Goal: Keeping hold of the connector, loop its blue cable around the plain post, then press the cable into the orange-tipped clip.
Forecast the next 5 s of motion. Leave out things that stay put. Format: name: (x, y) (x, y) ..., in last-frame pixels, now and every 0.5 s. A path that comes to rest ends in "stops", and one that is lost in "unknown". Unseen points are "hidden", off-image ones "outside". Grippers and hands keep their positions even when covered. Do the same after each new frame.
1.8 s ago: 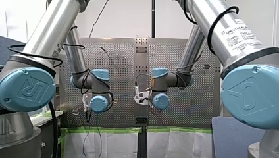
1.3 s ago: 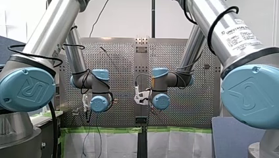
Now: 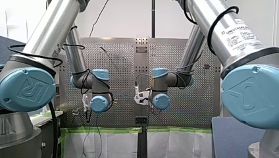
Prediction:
robot's left gripper: (110, 96) (110, 96) (110, 96) (110, 96) (110, 96) (110, 96) (110, 96) (110, 96) (108, 101) (107, 103) (109, 98)
robot's right gripper: (150, 93) (150, 93) (150, 93) (150, 93) (150, 93) (150, 93) (150, 93) (149, 102) (149, 102) (149, 102) (151, 106)

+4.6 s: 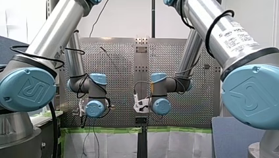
blue cable with connector: (96, 124) (97, 119) (98, 114) (100, 104) (99, 94) (96, 88) (94, 87) (92, 86) (91, 88) (90, 91) (94, 96)
robot's left gripper: (107, 103) (108, 96) (108, 82) (106, 66) (102, 53) (99, 37) (97, 33) (94, 36) (90, 42) (84, 52) (92, 60)
robot's right gripper: (149, 102) (150, 104) (145, 84) (146, 63) (147, 42) (146, 38) (142, 42) (139, 40) (137, 38) (135, 46) (135, 62)

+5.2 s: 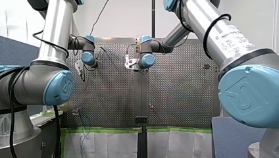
blue cable with connector: (96, 99) (100, 101) (99, 101) (99, 100) (100, 98) (102, 97) (105, 98) (105, 98) (105, 96) (105, 94) (105, 92)
robot's right gripper: (136, 67) (136, 76) (136, 91) (138, 102) (142, 115) (150, 131) (164, 152) (161, 153) (162, 142) (166, 131) (169, 118)

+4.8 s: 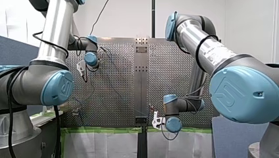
robot's left gripper: (96, 65) (96, 65) (97, 66) (97, 66) (95, 67) (90, 68) (93, 67) (92, 66) (91, 61) (92, 59) (90, 47)
robot's right gripper: (169, 124) (170, 111) (167, 102) (168, 109) stops

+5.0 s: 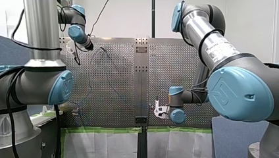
robot's left gripper: (90, 47) (89, 29) (97, 35) (99, 44) (98, 45) (93, 43) (92, 42) (97, 41) (110, 39) (117, 41) (114, 53)

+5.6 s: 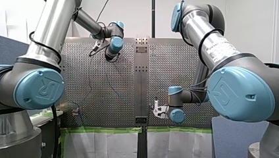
robot's left gripper: (110, 58) (109, 66) (108, 72) (109, 79) (111, 86) (117, 92) (123, 99) (132, 105) (139, 105) (144, 106) (147, 103)

